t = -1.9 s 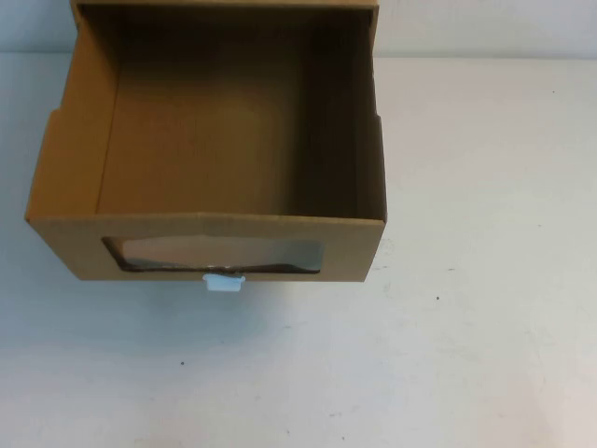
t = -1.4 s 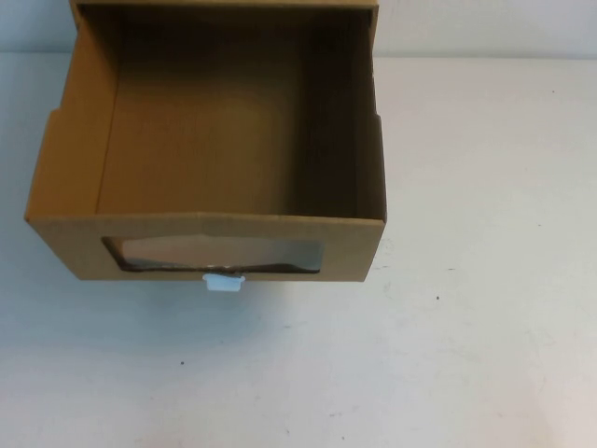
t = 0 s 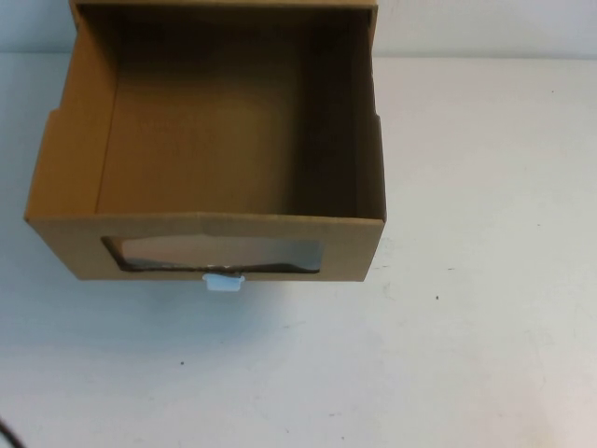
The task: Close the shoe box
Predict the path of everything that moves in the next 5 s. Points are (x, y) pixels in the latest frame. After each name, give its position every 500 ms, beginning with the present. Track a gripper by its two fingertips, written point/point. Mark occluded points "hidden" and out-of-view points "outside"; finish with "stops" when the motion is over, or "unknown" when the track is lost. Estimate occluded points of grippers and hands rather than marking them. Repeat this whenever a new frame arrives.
brown cardboard shoe box drawer: (215, 145) (215, 145) (215, 145) (215, 145) (215, 145) (215, 145) (215, 145) (215, 146) (219, 136) (219, 125) (223, 108)
black robot gripper: outside outside outside outside outside (565, 262)/(563, 282) (425, 295)/(431, 319) (263, 283)/(274, 307) (222, 227)/(232, 248) (197, 186)/(207, 207) (190, 135)/(198, 157)

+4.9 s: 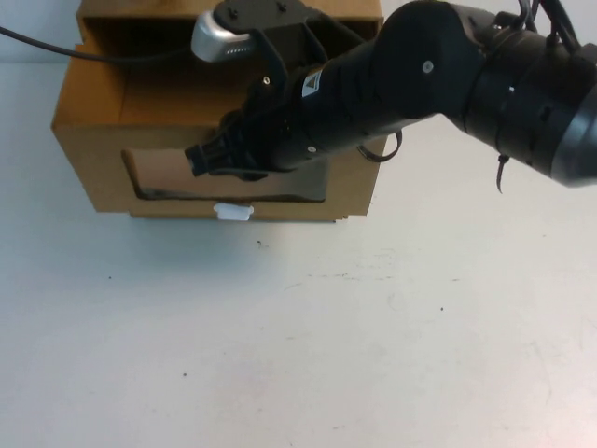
brown cardboard shoe box drawer: (223, 113) (224, 90) (226, 85) (227, 80) (229, 77) (230, 75) (230, 73) (229, 72) stops
black robot gripper: (188, 152)/(196, 174) (198, 65)/(206, 91) (208, 50)/(215, 75) (218, 34)/(223, 60) (229, 23)/(233, 50) (242, 22)/(246, 49) (257, 26)/(265, 49) (253, 21)/(261, 47) (249, 13)/(258, 42) (246, 7)/(254, 36) (245, 4)/(253, 33)

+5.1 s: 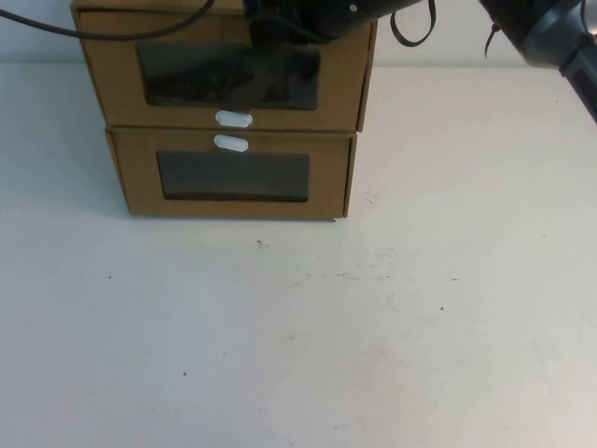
black robot gripper: (244, 4)/(253, 33) (257, 9)/(257, 37) outside (549, 50)/(556, 79) outside outside outside outside outside outside outside

